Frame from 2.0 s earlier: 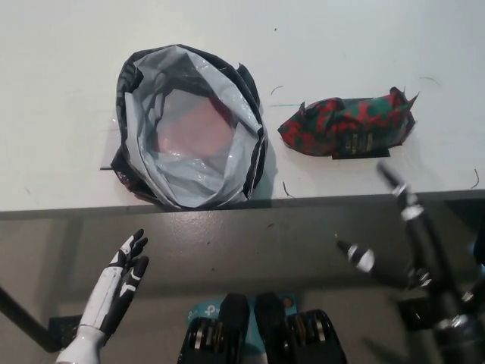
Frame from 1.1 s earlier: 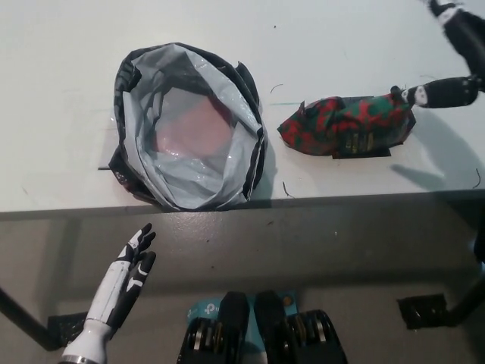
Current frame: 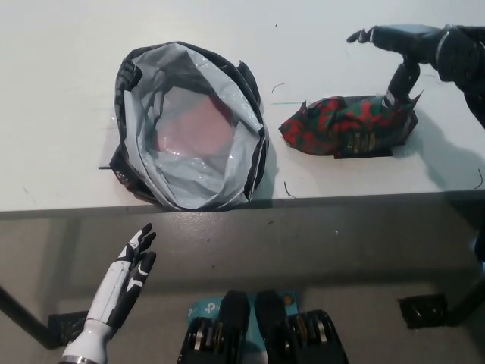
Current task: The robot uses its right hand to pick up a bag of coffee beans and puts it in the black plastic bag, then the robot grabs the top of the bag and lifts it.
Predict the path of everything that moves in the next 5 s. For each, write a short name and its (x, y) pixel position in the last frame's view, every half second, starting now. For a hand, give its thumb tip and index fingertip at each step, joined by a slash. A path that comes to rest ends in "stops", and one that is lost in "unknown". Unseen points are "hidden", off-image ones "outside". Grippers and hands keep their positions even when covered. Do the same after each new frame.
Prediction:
red and green coffee bag: (349, 125) (349, 125) (349, 125) (349, 125) (347, 126) (344, 125) (350, 128) (356, 129) (353, 122) (334, 104) (319, 61)
left robot hand: (152, 253)/(150, 224) (152, 253)/(150, 224) (153, 253)/(152, 224) (154, 252)/(152, 224) (155, 248)/(153, 219) (160, 245)/(155, 214) (166, 242)/(158, 210) stops
right robot hand: (385, 106)/(348, 40) (371, 102)/(332, 36) (356, 127)/(318, 67) (361, 149)/(328, 96) (364, 150)/(340, 102) (341, 132)/(338, 89) (336, 117)/(350, 83) (353, 106)/(369, 88) (361, 99)/(365, 86) (347, 84)/(346, 72) (337, 38)/(335, 32)

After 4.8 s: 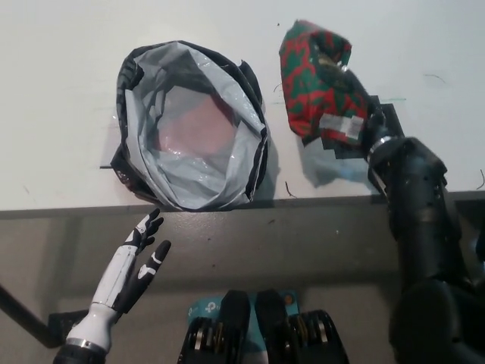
red and green coffee bag: (321, 83) (317, 29) (244, 38) (192, 59) (175, 91) (174, 114) (186, 114) (178, 119) (183, 128) (205, 133) (216, 134)
black plastic bag: (190, 127) (190, 127) (190, 127) (190, 127) (190, 127) (190, 127) (197, 124) (198, 125) (199, 127) (203, 128) (205, 128)
left robot hand: (167, 242)/(158, 210) (168, 242)/(158, 210) (169, 240)/(159, 208) (170, 238)/(161, 206) (172, 234)/(162, 203) (173, 231)/(162, 200) (175, 231)/(165, 198) (177, 228)/(167, 195) stops
right robot hand: (337, 64)/(336, 53) (336, 0)/(333, 0) (255, 7)/(249, 2) (198, 27)/(195, 21) (179, 57)/(188, 55) (173, 78)/(189, 72) (183, 78)/(203, 68) (175, 91)/(194, 59) (163, 94)/(163, 42) (164, 61)/(185, 13) (203, 72)/(223, 1)

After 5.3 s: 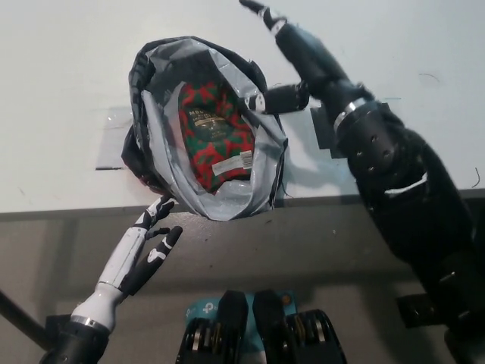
red and green coffee bag: (216, 134) (216, 134) (216, 134) (216, 134) (216, 134) (216, 134) (217, 135) (217, 136) (217, 137) (216, 133) (199, 129)
black plastic bag: (205, 128) (205, 128) (205, 128) (205, 128) (205, 128) (206, 128) (207, 128) (207, 129) (206, 128) (205, 121) (189, 106)
left robot hand: (179, 227)/(170, 195) (179, 227)/(170, 195) (181, 228)/(171, 195) (181, 229)/(171, 194) (184, 230)/(172, 194) (185, 230)/(173, 194) (184, 230)/(172, 194) (184, 229)/(173, 193) (184, 227)/(174, 190) (185, 222)/(178, 187) (182, 219)/(181, 188)
right robot hand: (239, 103)/(241, 2) (242, 136)/(247, 58) (257, 130)/(269, 57) (261, 112)/(278, 35) (253, 119)/(273, 45) (253, 122)/(274, 51) (256, 134)/(275, 71) (256, 136)/(266, 88) (256, 123)/(268, 88) (251, 97)/(263, 62) (222, 56)/(226, 24)

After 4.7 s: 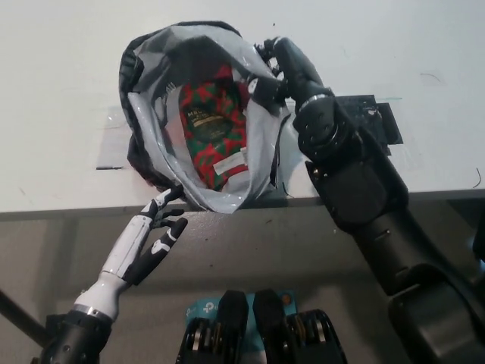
red and green coffee bag: (214, 130) (189, 127) (178, 121) (174, 118) (186, 111) (221, 102) (196, 84) (174, 83) (159, 85) (148, 111) (171, 131)
black plastic bag: (202, 116) (180, 99) (168, 91) (164, 84) (193, 79) (224, 62) (200, 42) (178, 38) (161, 40) (150, 68) (192, 105)
left robot hand: (184, 219)/(181, 187) (181, 218)/(180, 188) (180, 213)/(183, 186) (184, 215)/(183, 185) (187, 218)/(181, 182) (187, 218)/(183, 181) (194, 223)/(191, 187) (214, 258)/(223, 228) (237, 291)/(256, 269) (250, 305)/(271, 290) (248, 305)/(271, 286)
right robot hand: (249, 82)/(258, 49) (204, 39)/(204, 7) (171, 14)/(178, 0) (168, 0)/(176, 0) outside outside outside outside outside outside (284, 78)/(292, 72)

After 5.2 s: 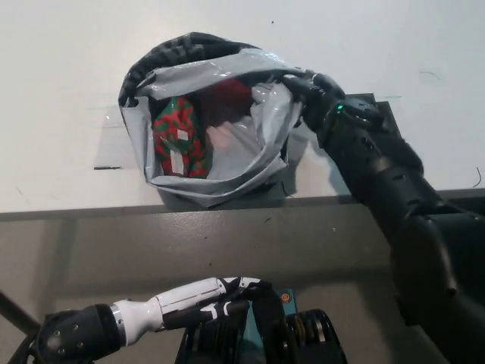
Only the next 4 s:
red and green coffee bag: (180, 139) (190, 137) stops
black plastic bag: (208, 119) (220, 101) (205, 98) (216, 96) stops
left robot hand: (248, 305)/(271, 284) (248, 305)/(269, 282) (248, 306)/(270, 285) (246, 303)/(265, 281) (238, 293)/(261, 277) (224, 247)/(249, 231) (198, 245)/(222, 222) (181, 291)/(202, 263) (174, 310)/(193, 282)
right robot hand: (284, 78)/(292, 72) (300, 27)/(320, 9) outside outside outside (396, 115)/(466, 0) (351, 241)/(402, 133) (341, 309)/(381, 233) (342, 341)/(380, 273)

